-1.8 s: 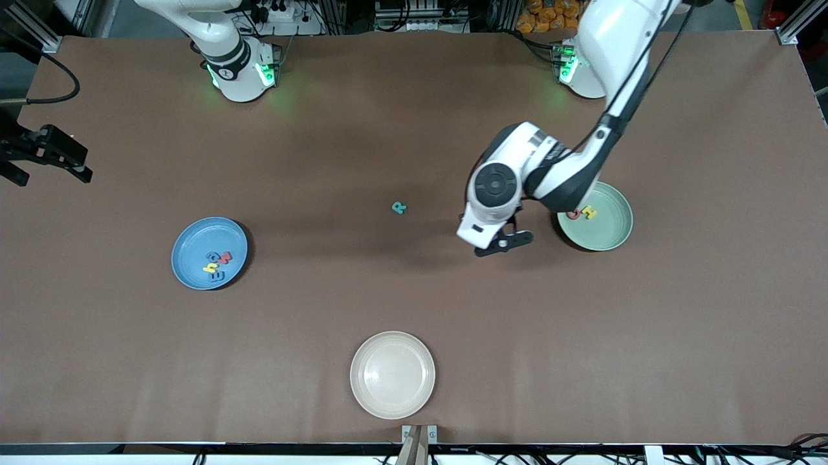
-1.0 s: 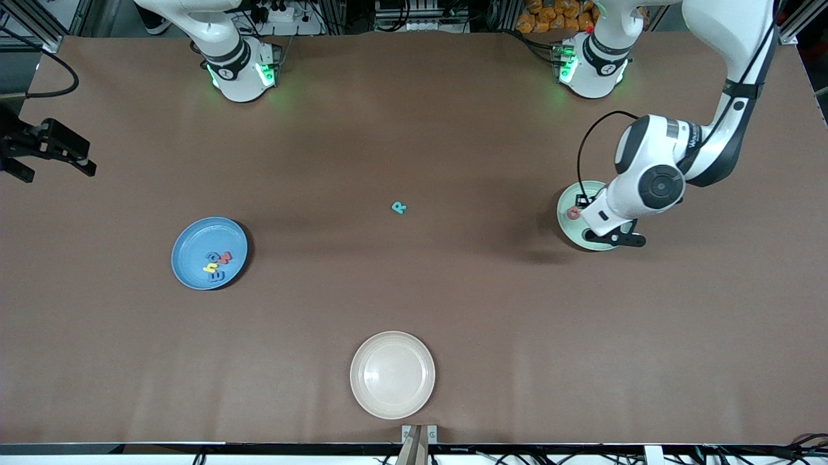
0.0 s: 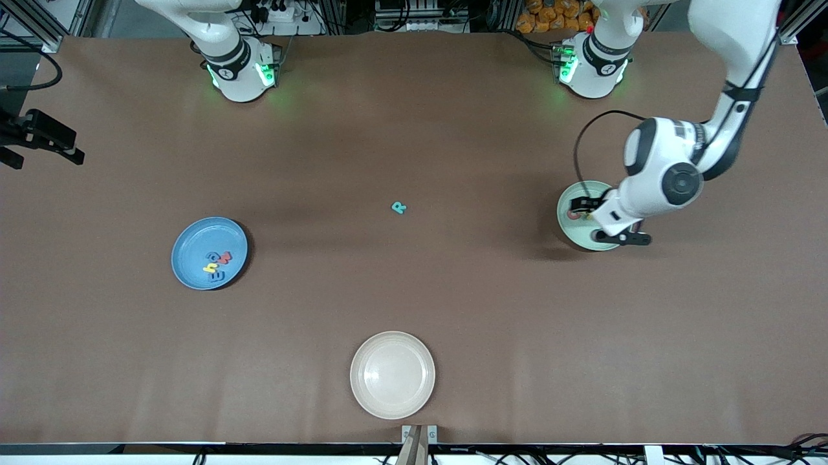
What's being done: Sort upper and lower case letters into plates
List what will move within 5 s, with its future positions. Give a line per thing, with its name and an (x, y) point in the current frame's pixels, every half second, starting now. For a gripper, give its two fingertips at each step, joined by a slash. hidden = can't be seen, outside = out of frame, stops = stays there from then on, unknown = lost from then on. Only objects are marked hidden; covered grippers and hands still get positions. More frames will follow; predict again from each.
robot's left gripper: (576, 211)/(610, 213) (480, 221)/(511, 211) (412, 222)/(439, 204) (398, 217)/(422, 196) (400, 215)/(421, 193) (397, 218)/(419, 196) (395, 223)/(415, 198) (394, 224)/(413, 199) (390, 221)/(408, 199) (391, 221)/(405, 204) (394, 218)/(400, 210)

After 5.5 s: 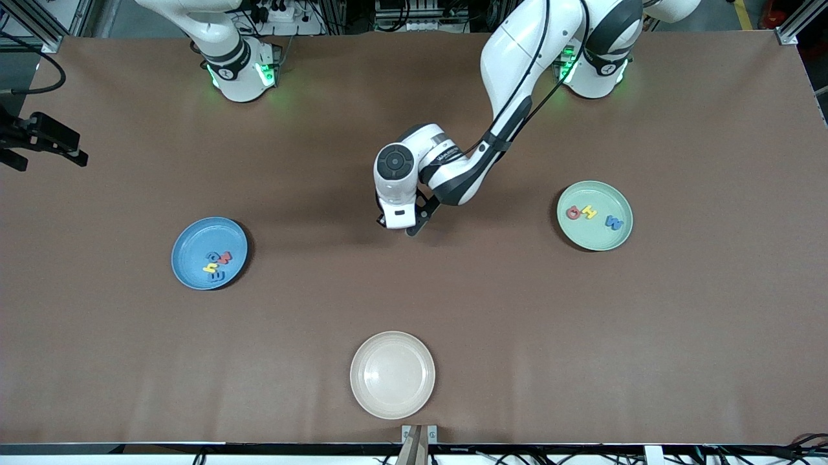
robot's left gripper: (394, 218)/(400, 211) (406, 218)/(413, 210) (475, 221)/(485, 215) (568, 216)/(579, 214) (574, 209)/(585, 209) (575, 200)/(585, 200) (576, 194)/(587, 194) (571, 197)/(599, 198) (585, 214)/(622, 217) (650, 225)/(699, 227) (700, 212)/(758, 212)

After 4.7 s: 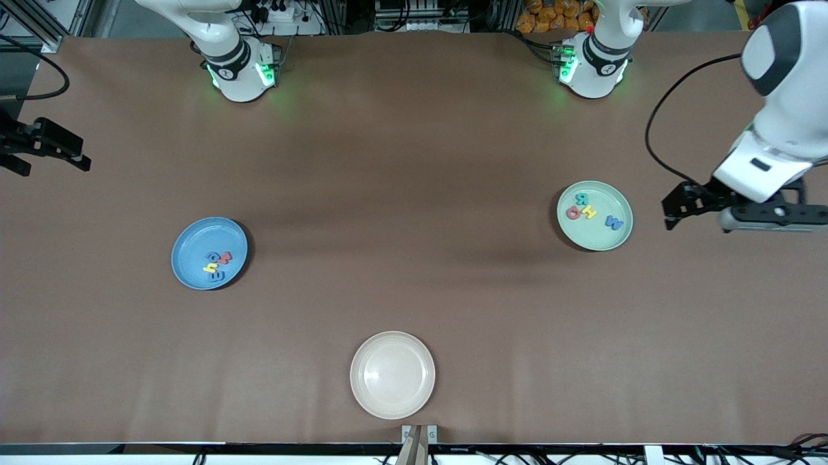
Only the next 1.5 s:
robot's left gripper: (670, 227)/(722, 229) (713, 199)/(772, 199) (737, 167)/(794, 164) (743, 161)/(801, 157)

